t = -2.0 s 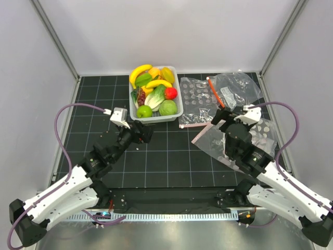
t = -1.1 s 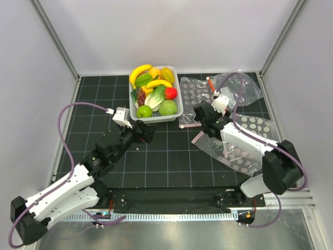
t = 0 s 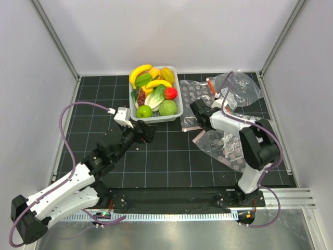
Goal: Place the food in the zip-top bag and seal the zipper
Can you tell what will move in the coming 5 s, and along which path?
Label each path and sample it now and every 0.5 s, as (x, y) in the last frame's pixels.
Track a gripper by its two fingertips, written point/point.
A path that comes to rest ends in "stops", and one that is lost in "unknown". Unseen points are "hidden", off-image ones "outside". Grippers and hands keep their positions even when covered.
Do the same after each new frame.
clear zip-top bag with pink zipper: (227, 144) (226, 145) (226, 145) (218, 142) (210, 138) (201, 135) (197, 132) (198, 130) (200, 127) (202, 125) (204, 122)
polka-dot zip-top bag: (250, 143) (250, 143) (250, 143) (249, 141) (248, 137) (247, 134) (248, 133) stops
robot's left gripper: (142, 123)/(156, 125) (148, 126)/(162, 128) (148, 126)/(162, 128) (148, 126)/(163, 129) (159, 129)/(173, 134) (165, 132)/(176, 136) (171, 133)/(171, 133) (172, 133)/(172, 133) (170, 131)/(170, 131) (168, 130)/(172, 131) (153, 121)/(170, 124)
robot's right gripper: (212, 123)/(214, 124) (202, 118)/(213, 122) (207, 123)/(217, 128) (211, 126)/(212, 126) (187, 123)/(187, 123) (175, 128)/(175, 128) (174, 126)/(175, 126) (174, 128)/(183, 126) (184, 125)/(185, 125) (200, 117)/(200, 117) (199, 118)/(200, 118)

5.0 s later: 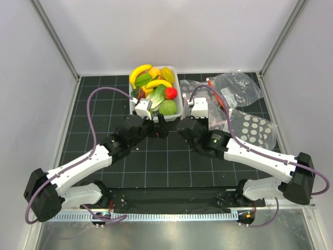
green apple: (144, 112) hidden hidden hidden hidden hidden hidden hidden (150, 115) (154, 115) (159, 115)
robot's left gripper: (154, 122)/(170, 125) (138, 120)/(155, 119) (136, 116)/(154, 114) (138, 112)/(155, 112) (138, 113)/(153, 113) (139, 114)/(152, 113) (140, 114)/(152, 113) (141, 113)/(158, 111) (137, 115)/(154, 114) (138, 116)/(153, 115) (141, 117)/(154, 115)
robot's right gripper: (199, 118)/(200, 118) (197, 119)/(198, 119) (194, 119)/(195, 119) (195, 119)/(195, 119) (194, 119)/(194, 119) (195, 119)/(195, 119) (194, 119)/(194, 119) (189, 121)/(189, 121) stops

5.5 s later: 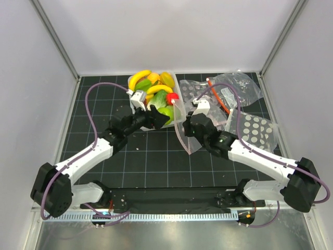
clear zip-top bag with pink zipper: (200, 126) (206, 125) (212, 124) (207, 123) (209, 123) (211, 123) (213, 122) (213, 122) (209, 124) (204, 126) (207, 127)
green apple: (164, 116) (175, 120) (183, 126) (186, 129) (194, 135) (198, 134) (200, 134) (200, 134) (198, 134) (199, 134) (204, 135)
round green cabbage: (170, 114) (170, 114) (171, 114) (171, 114) (171, 114) (170, 114) (170, 114) (165, 119) (164, 117) (180, 121) (184, 120)
red tomato: (172, 98) (172, 98) (172, 98) (172, 98) (172, 98) (172, 99) (173, 99) (171, 104) (162, 124) stops
robot's left gripper: (158, 114)/(169, 117) (174, 120)/(181, 126) (178, 122)/(187, 129) (180, 125)/(191, 133) (173, 120)/(187, 130) (156, 113)/(173, 117) (161, 109)/(177, 112) (162, 116)/(170, 118) (158, 112)/(166, 113) (174, 116)/(178, 119) (178, 117)/(182, 119)
robot's right gripper: (185, 123)/(185, 123) (188, 123)/(188, 123) (191, 121)/(191, 121) (191, 122)/(191, 122) (199, 120)/(199, 120) (205, 119)/(206, 119) (205, 119)/(206, 119) (205, 119)/(205, 119) (199, 121)/(200, 121) (189, 122)/(189, 122) (195, 121)/(196, 121)

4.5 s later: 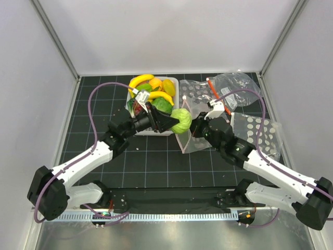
clear zip-top bag with pink zipper: (204, 126) (207, 127) (212, 132) (213, 130) (213, 130) (212, 130) (211, 130) (211, 131) (214, 132) (212, 130) (212, 130)
green apple: (199, 134) (204, 135) (217, 147) hidden hidden hidden hidden hidden hidden hidden hidden
round green cabbage: (181, 121) (184, 120) (202, 144) (211, 143) (211, 143) (211, 143) (210, 143) (205, 143) (209, 142) stops
red tomato: (162, 125) (162, 125) (163, 123) (163, 125) (163, 125) (165, 121) (168, 116) (188, 129) (194, 132) (201, 137) (201, 138)
polka-dot zip-top bag: (256, 135) (256, 135) (256, 136) (264, 136) stops
robot's left gripper: (174, 116)/(178, 120) (178, 117)/(183, 119) (185, 124)/(198, 133) (158, 111)/(176, 114) (155, 119)/(172, 121) (155, 125)/(166, 127) (160, 115)/(170, 117) (184, 126)/(190, 132) (189, 127)/(201, 137) (167, 115)/(185, 122) (134, 115)/(152, 114)
robot's right gripper: (188, 122)/(189, 122) (196, 121)/(196, 120) (198, 119)/(199, 119) (207, 119)/(207, 120) (208, 120)/(208, 120) (208, 120)/(208, 120) (201, 121)/(201, 121) (195, 121)/(195, 121) (204, 119)/(204, 119) (209, 120)/(210, 120) (209, 120)/(209, 120)

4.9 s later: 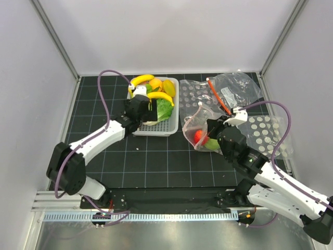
clear zip-top bag with pink zipper: (212, 130) (211, 130) (211, 130) (211, 130) (210, 130) (210, 130) (212, 128) (209, 129) (199, 134) (199, 132) (199, 132)
red tomato: (201, 137) (201, 138) (201, 139) (201, 139) (200, 139) (201, 139) (203, 137) (202, 139) (193, 146) (189, 145) (189, 144)
green onion: hidden hidden (133, 111) (134, 110) (141, 104) (162, 111) (173, 126) (174, 140) (173, 144) (174, 142) (176, 139)
yellow banana: (138, 82) (138, 82) (138, 82) (138, 81) (131, 86) (92, 105) (83, 111) stops
robot's left gripper: (136, 113)/(154, 113) (129, 114)/(145, 113) (131, 116)/(141, 115) (133, 117)/(135, 117) (137, 110)/(139, 110) (157, 116)/(158, 117) (165, 127)/(166, 128) (166, 141)/(167, 142) (166, 141)/(167, 143) (170, 140)/(171, 141) (173, 138)/(174, 139)
robot's right gripper: (209, 120)/(209, 120) (208, 120)/(209, 120) (208, 120)/(209, 120) (208, 120)/(209, 120) (206, 121)/(206, 121) (205, 120)/(206, 120) (214, 118)/(214, 118) (202, 120)/(203, 120) (181, 129)/(182, 129) (178, 130)/(178, 130) (177, 129)/(178, 129)

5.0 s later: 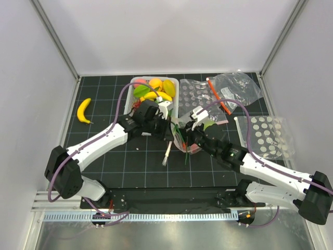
red tomato: (189, 144) (188, 143) (187, 142) (185, 142) (192, 142) (195, 141) (195, 147) (194, 147) (194, 147) (194, 146) (198, 146)
green onion: (176, 139) (176, 128) (179, 125) (184, 124) (198, 126) (195, 126) (183, 131) (181, 133) (180, 133) (185, 133) (190, 135)
robot's left gripper: (173, 138)/(174, 139) (173, 131)/(174, 131) (175, 130)/(176, 129) (180, 127)/(181, 126) (193, 132)/(198, 133) (177, 122)/(189, 125) (171, 119)/(178, 121) (169, 121)/(177, 122) (173, 124)/(173, 124) (179, 125)/(179, 125) (187, 135)/(187, 135)
robot's right gripper: (177, 129)/(178, 129) (179, 127)/(180, 127) (178, 129)/(178, 129) (181, 127)/(181, 127) (202, 120)/(202, 120) (202, 122)/(202, 122) (183, 130)/(183, 129) (180, 132)/(180, 132) (184, 128)/(185, 128) (196, 122)/(197, 122) (201, 120)/(201, 120)

